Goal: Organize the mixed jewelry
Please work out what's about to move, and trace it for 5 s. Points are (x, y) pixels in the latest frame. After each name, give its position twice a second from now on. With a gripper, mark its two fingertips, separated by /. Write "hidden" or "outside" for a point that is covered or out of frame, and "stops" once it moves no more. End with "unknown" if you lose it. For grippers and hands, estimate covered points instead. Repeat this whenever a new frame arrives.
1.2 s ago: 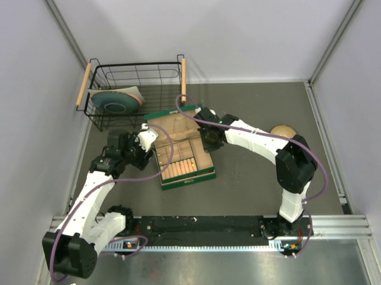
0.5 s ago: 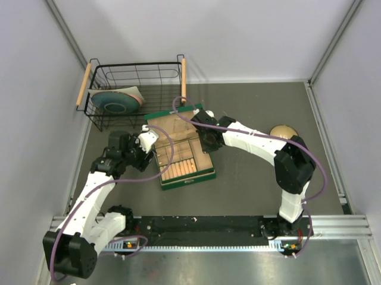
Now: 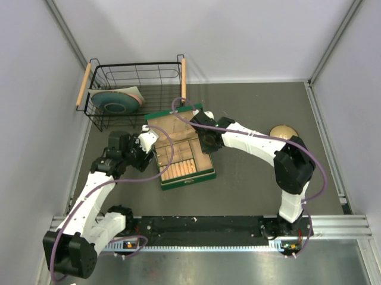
green jewelry box: (181, 147) (181, 147) (181, 147) (181, 147) (183, 147) (185, 146) (186, 146) (186, 146) (187, 148) (189, 156) (190, 162)
robot's left gripper: (141, 151)/(151, 161) (141, 151)/(151, 161) (141, 150)/(151, 160) (139, 135)/(152, 143) (148, 121)/(160, 132) (154, 129)/(163, 143) (153, 145)/(161, 159) (149, 124)/(161, 136) (158, 116)/(167, 129) (159, 138)/(165, 153) (167, 148)/(174, 163)
robot's right gripper: (207, 152)/(207, 152) (208, 153)/(208, 153) (201, 154)/(209, 152) (203, 142)/(217, 139) (210, 133)/(224, 130) (212, 132)/(226, 129) (232, 119)/(248, 116) (232, 121)/(247, 118) (232, 123)/(247, 121) (232, 123)/(248, 120) (235, 122)/(250, 119)

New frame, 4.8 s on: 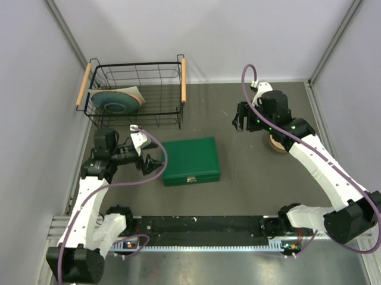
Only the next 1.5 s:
robot's left gripper: (159, 146)/(165, 163) (179, 152)/(186, 166) (184, 153)/(190, 167) (159, 111)/(176, 125)
robot's right gripper: (234, 122)/(249, 119) (237, 122)/(252, 119) (242, 120)/(258, 117) (258, 103)/(282, 100)

